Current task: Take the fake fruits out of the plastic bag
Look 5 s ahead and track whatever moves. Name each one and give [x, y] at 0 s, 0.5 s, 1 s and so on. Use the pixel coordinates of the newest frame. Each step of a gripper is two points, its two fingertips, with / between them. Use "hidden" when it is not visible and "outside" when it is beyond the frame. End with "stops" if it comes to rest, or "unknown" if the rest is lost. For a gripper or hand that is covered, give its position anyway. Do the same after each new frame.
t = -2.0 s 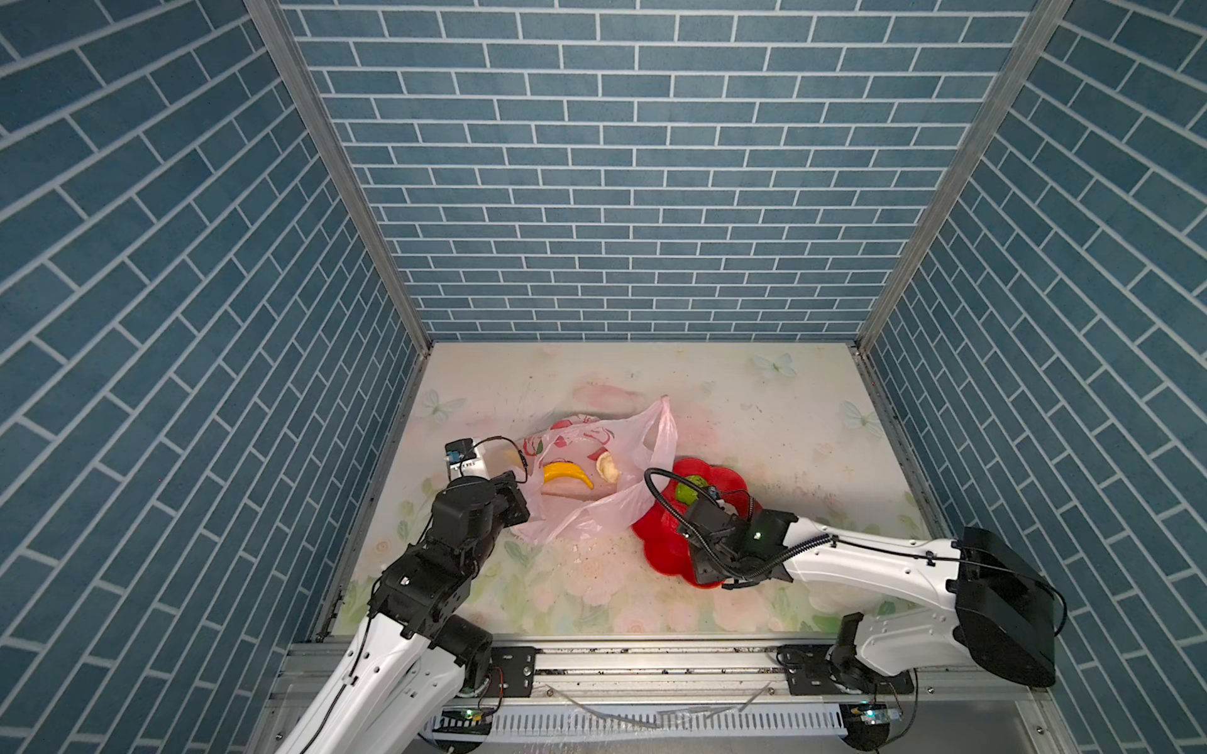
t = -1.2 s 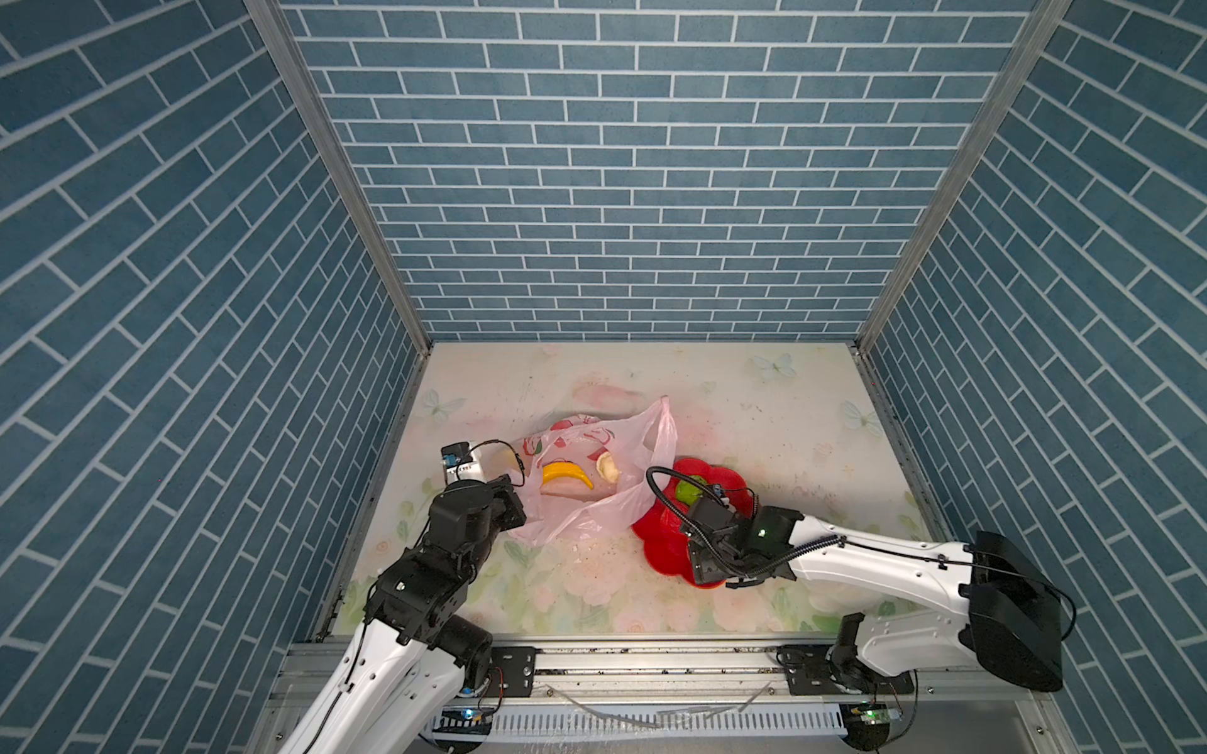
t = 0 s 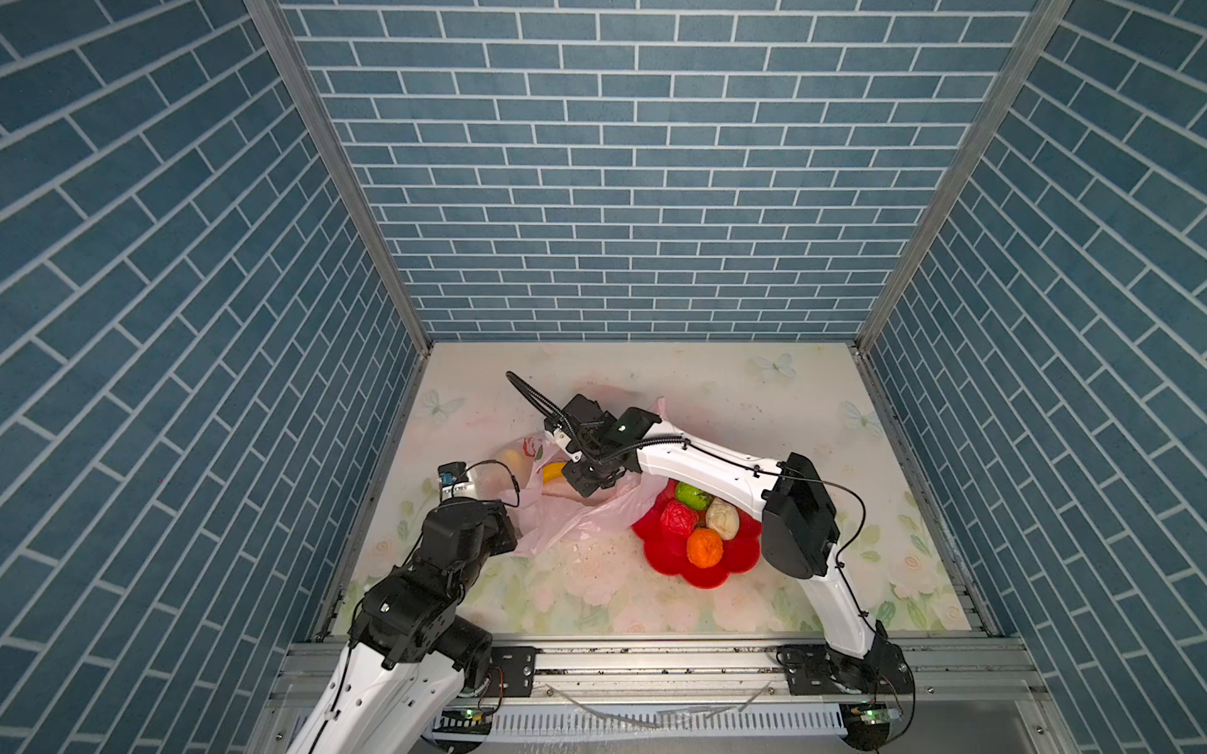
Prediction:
yellow banana: [568, 473] [571, 473] [573, 473] [573, 473] [573, 472] [574, 470] [577, 462] [577, 456] [577, 453] [577, 448] [576, 437]
robot's left gripper: [500, 504]/[501, 504] [504, 516]/[505, 516] [508, 519]/[509, 519] [508, 518]/[510, 518] [508, 518]/[510, 517] [510, 510]/[511, 510] [509, 492]/[511, 491] [504, 486]/[506, 485] [492, 484]/[494, 484] stops
robot's right gripper: [573, 482]/[584, 471] [580, 481]/[592, 472] [573, 480]/[584, 472] [571, 481]/[580, 475] [572, 478]/[578, 474] [576, 477]/[579, 475] [587, 469]/[591, 467] [603, 462]/[606, 459] [616, 461]/[619, 459] [619, 448]/[623, 445] [627, 435]/[630, 432]

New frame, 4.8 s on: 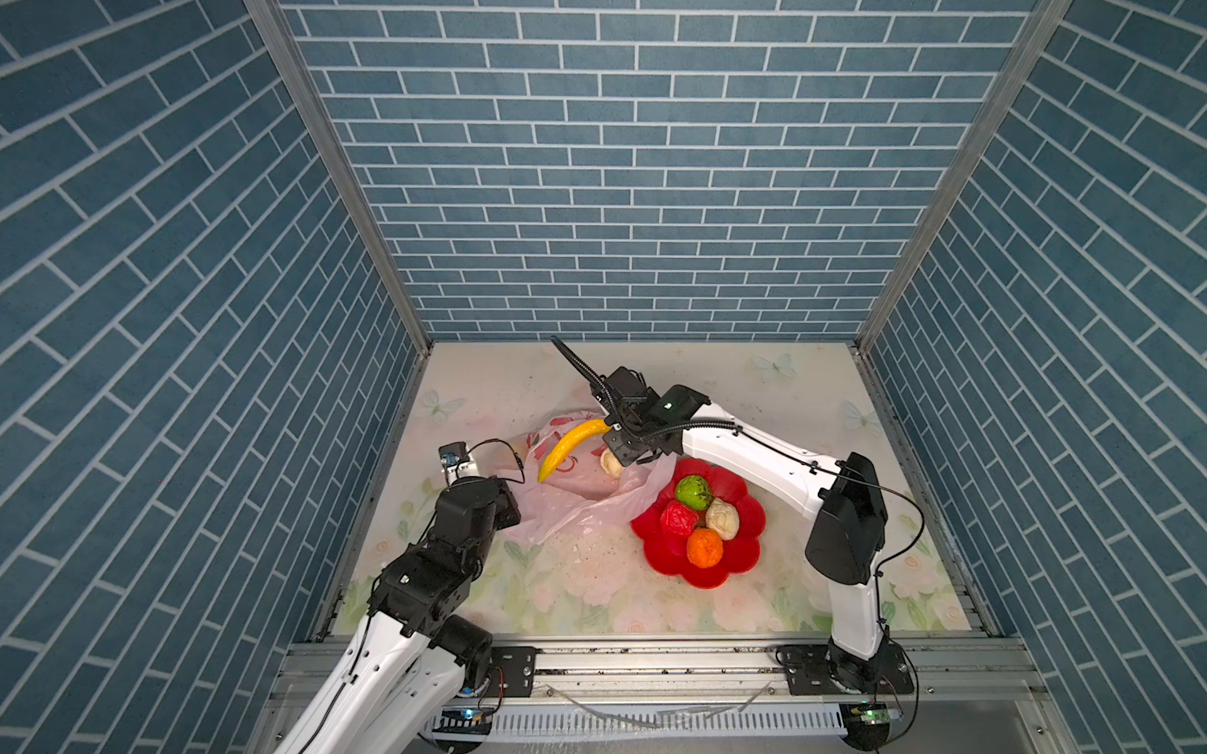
yellow banana: [575, 441] [577, 432] [561, 407] [566, 389] [647, 404] [724, 449] [721, 463] [711, 465] [702, 466] [702, 476] [702, 478]
robot's right gripper: [623, 439]/[626, 436] [627, 431]/[630, 429] [610, 415]/[614, 412] [598, 393]/[602, 391] [704, 409]/[708, 408] [777, 472]/[781, 471] [779, 486]/[783, 485] [755, 485]/[759, 483] [737, 481]/[740, 480] [736, 495]/[740, 494] [734, 498]/[742, 497]

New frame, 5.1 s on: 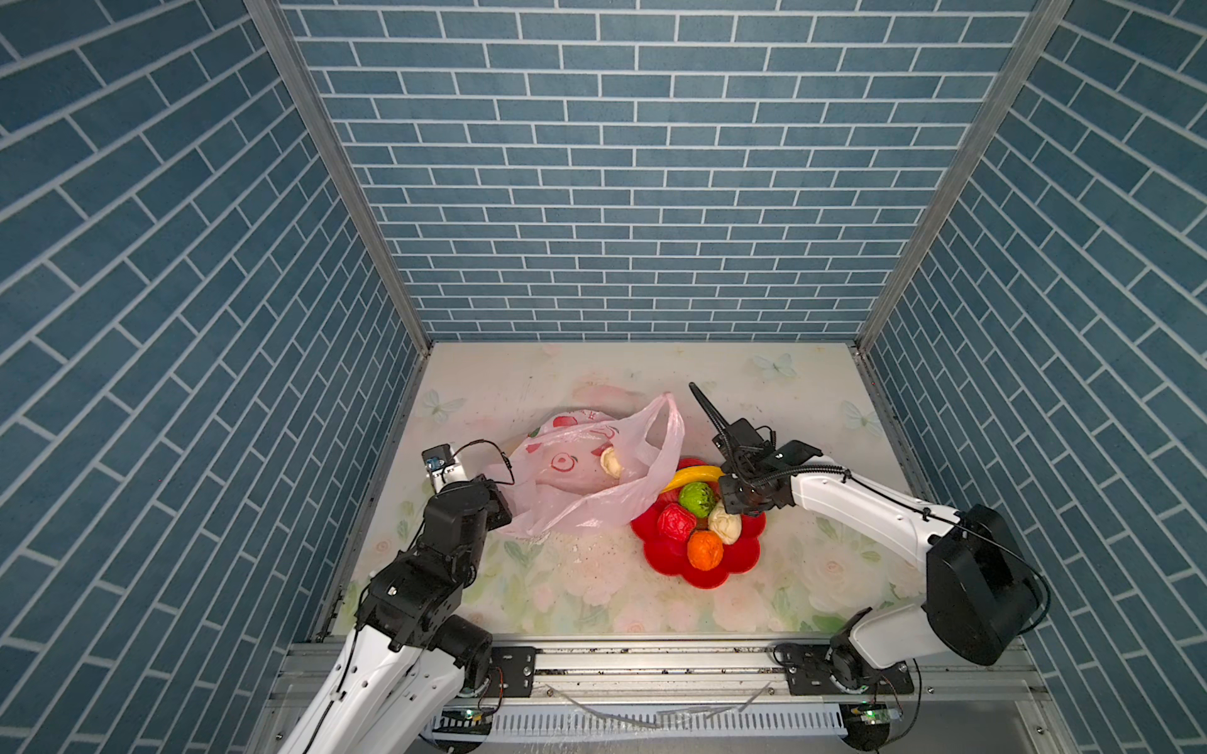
pink plastic bag: [586, 469] [586, 469] [588, 471] [583, 475] [578, 478] [569, 484] [564, 491] [570, 489] stops
robot's left gripper: [482, 478]/[484, 478] [482, 479]/[484, 478] [489, 480]/[492, 479] [496, 491]/[498, 491] [490, 499]/[492, 498] [489, 501]/[491, 500] [486, 508]/[488, 507] [489, 513]/[491, 512] [497, 514]/[499, 513] stops
robot's right gripper: [734, 498]/[743, 497] [736, 498]/[747, 496] [727, 457]/[740, 455] [624, 402]/[638, 396] [570, 465]/[580, 459] [575, 514]/[584, 508] [583, 544]/[592, 538] [577, 495]/[591, 486] [577, 484]/[595, 474] [589, 474]/[611, 464] [591, 470]/[614, 460]

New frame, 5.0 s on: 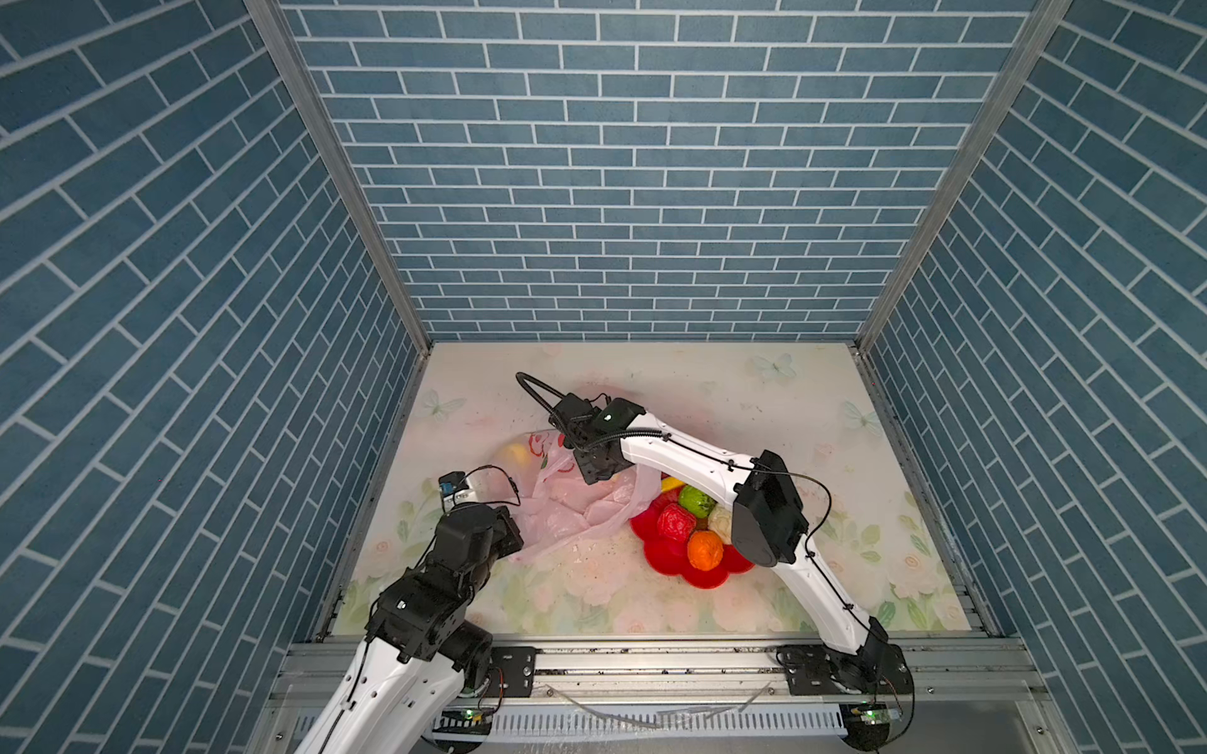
pink plastic bag: [571, 484] [571, 483] [572, 482] [576, 476] [581, 471] stops
robot's right gripper: [592, 471]/[615, 460] [587, 473]/[609, 464] [596, 475]/[618, 466] [601, 472]/[627, 462] [609, 468]/[637, 460] [611, 456]/[640, 452] [611, 445]/[640, 444] [617, 436]/[642, 438] [618, 437]/[640, 439] [605, 450]/[627, 448] [585, 461]/[607, 454]

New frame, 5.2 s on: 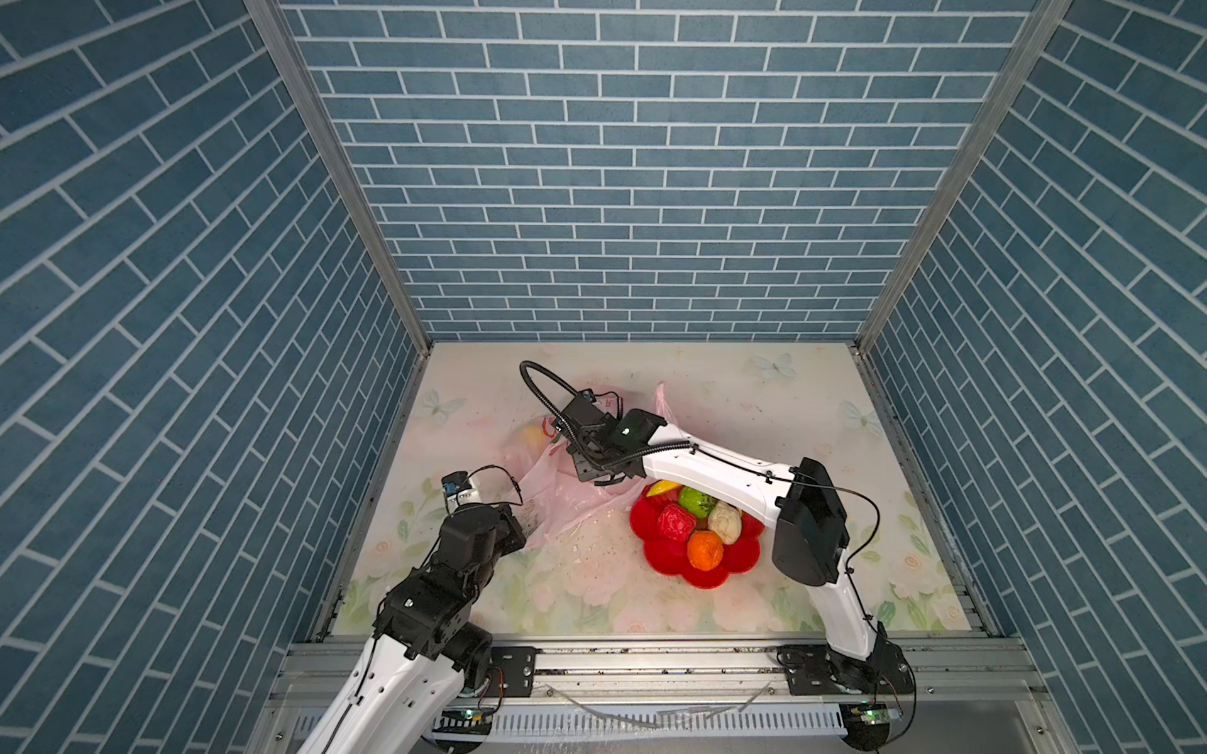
robot's right gripper: [582, 460]/[604, 452] [601, 458]/[624, 449] [657, 469]/[682, 461] [695, 493]/[720, 487] [713, 500]/[736, 497] [711, 500]/[734, 499] [713, 507]/[738, 506] [709, 508]/[741, 506] [705, 510]/[738, 507] [678, 474]/[716, 467] [623, 446]/[651, 438]

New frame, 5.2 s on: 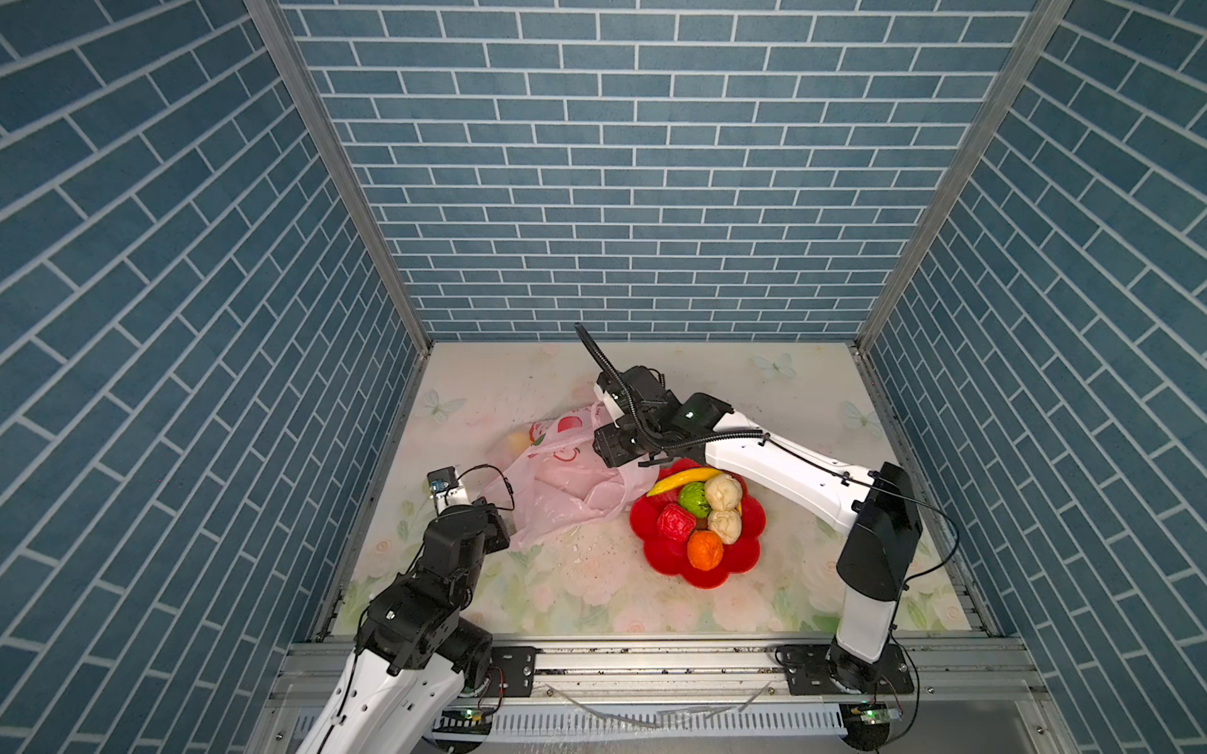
pink plastic bag: [571, 473] [562, 477] [564, 473] [567, 471] [569, 469] [569, 468] [566, 470] [561, 471] [557, 470] [562, 476] [556, 492]
yellow lemon: [521, 441] [517, 452] [520, 458] [521, 460] [519, 459] [516, 457] [513, 458] [511, 460] hidden [525, 479] [530, 484]
robot's left gripper: [483, 501]/[485, 501] [464, 484]/[466, 483] [474, 457]/[476, 457] [472, 456]/[474, 455] [475, 448]/[477, 447] [484, 429]/[486, 428] [478, 434]/[480, 433] [490, 416]/[491, 416] [498, 392]/[499, 392] [489, 434]/[491, 434] [465, 494]/[466, 494]
robot's right gripper: [596, 447]/[619, 436] [573, 456]/[595, 444] [589, 440]/[615, 425] [630, 455]/[660, 441] [653, 424]/[681, 410] [551, 457]/[568, 445] [529, 477]/[546, 466] [514, 475]/[537, 462] [514, 464]/[540, 450] [526, 468]/[552, 453] [530, 475]/[556, 459]

